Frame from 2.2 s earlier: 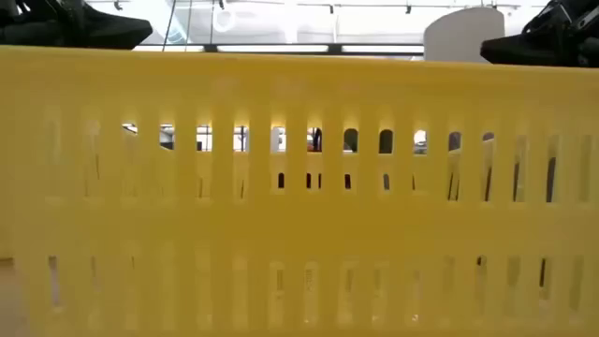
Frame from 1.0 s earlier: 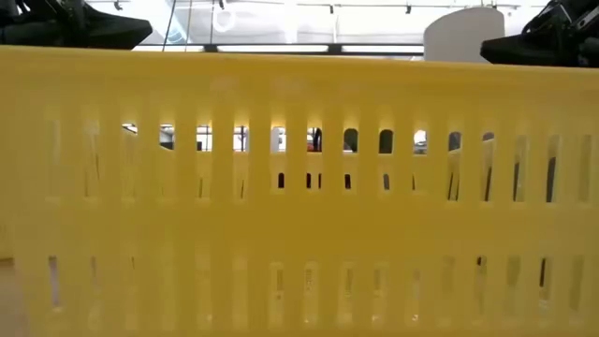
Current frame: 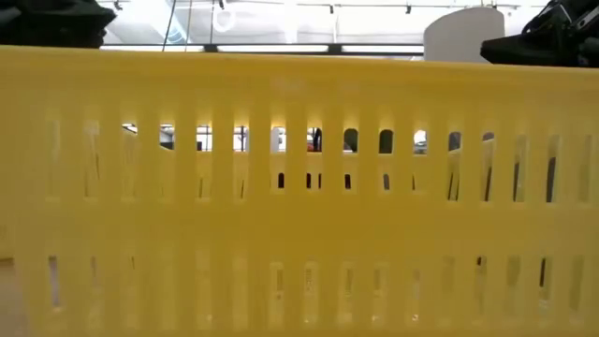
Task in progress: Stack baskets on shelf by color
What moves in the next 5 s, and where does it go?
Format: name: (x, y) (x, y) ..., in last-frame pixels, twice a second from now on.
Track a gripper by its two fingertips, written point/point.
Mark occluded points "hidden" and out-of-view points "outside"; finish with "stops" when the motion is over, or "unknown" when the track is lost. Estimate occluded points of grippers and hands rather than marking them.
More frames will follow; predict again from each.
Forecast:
robot's left gripper: (130, 16)/(127, 13) outside outside outside outside outside outside outside outside outside outside

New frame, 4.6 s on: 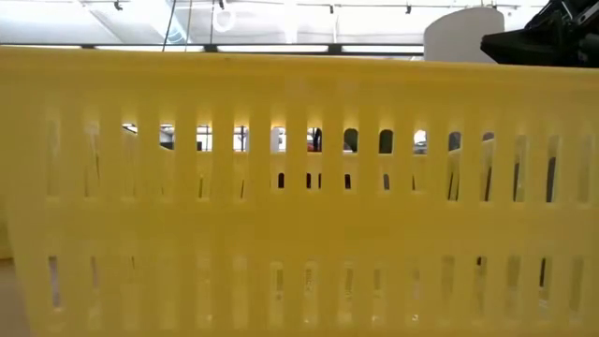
yellow slotted basket: (19, 197) (18, 197) (14, 180) (15, 113) (46, 56) (104, 66) (149, 80) (144, 106) (140, 128) (140, 133) (148, 121)
robot's left gripper: outside outside outside outside outside (105, 91)/(105, 91) (125, 132)/(125, 132) (127, 137)/(125, 137) (128, 149)/(103, 152) (136, 144)/(95, 148) (133, 126)/(106, 128)

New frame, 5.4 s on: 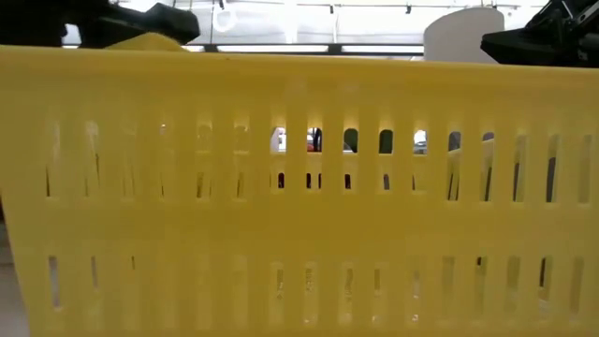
yellow slotted basket: (150, 117) (144, 129) (139, 129) (140, 121) (144, 114) (140, 139) (135, 176) (134, 183) stops
robot's left gripper: (127, 128)/(111, 130) (136, 122)/(78, 128) (120, 119)/(66, 119) (113, 120)/(102, 120) (114, 119)/(111, 119) (96, 134)/(94, 134) (115, 136)/(72, 137) (147, 104)/(79, 97) outside (158, 109)/(46, 135) (204, 166)/(122, 191)

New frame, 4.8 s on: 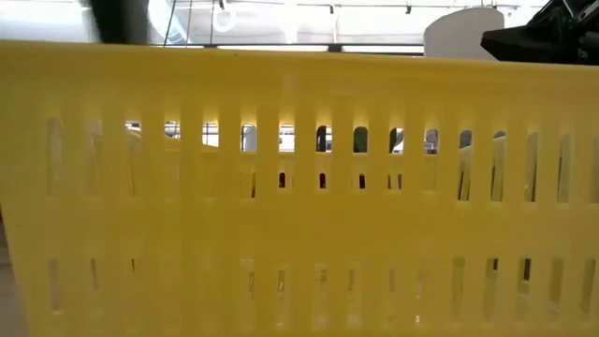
yellow slotted basket: (314, 197) (314, 197) (299, 145) (267, 4) (150, 7) (128, 42) (116, 75) (144, 97) (176, 110) (213, 108) (209, 143)
yellow slotted basket: (134, 183) (134, 183) (134, 183) (134, 183) (134, 183) (134, 183) (137, 183) (152, 182) (176, 177) (213, 169) (209, 172)
yellow slotted basket: hidden hidden hidden (132, 198) (132, 198) (132, 198) (135, 199) (151, 199) (176, 199) (214, 198) (210, 198)
robot's left gripper: (189, 122)/(100, 151) (181, 227)/(119, 248) (102, 243)/(99, 244) outside outside (181, 6)/(181, 5) (190, 85)/(191, 85) (206, 135)/(207, 134) (235, 131)/(268, 108) (243, 101)/(290, 56) (270, 116)/(311, 70)

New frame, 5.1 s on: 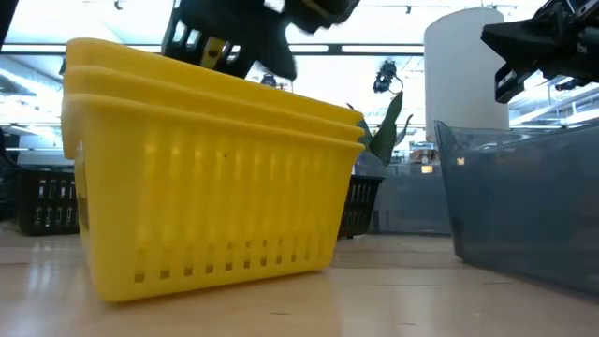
black slotted basket: (303, 205) (303, 205) (303, 205) (303, 205) (302, 197) (299, 176) (276, 95) (215, 105) hidden hidden hidden
robot's left gripper: (279, 86)/(317, 34) (329, 91)/(355, 60) (325, 141)/(346, 130) (321, 178)/(349, 170) (314, 203)/(337, 201) (310, 177)/(311, 177) (303, 84)/(304, 83) (237, 91)/(237, 91) (208, 139)/(208, 139) (215, 158)/(215, 158) (214, 161)/(215, 161)

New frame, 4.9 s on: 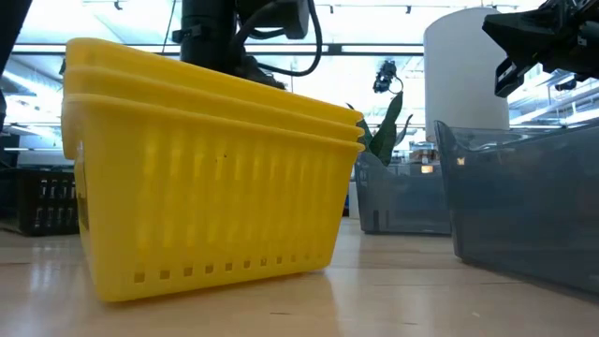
black slotted basket: (51, 200) (51, 200) (51, 200) (51, 200) (51, 200) (51, 200) (57, 149) (130, 114) hidden hidden hidden
robot's left gripper: (212, 160)/(213, 160) (212, 150)/(225, 153) (154, 125)/(159, 129) (106, 130)/(110, 131) (110, 149)/(128, 152) (98, 184)/(108, 191) (87, 145)/(88, 146) (168, 71)/(170, 71) (220, 107)/(221, 107) (208, 149)/(209, 150) (213, 133)/(227, 137)

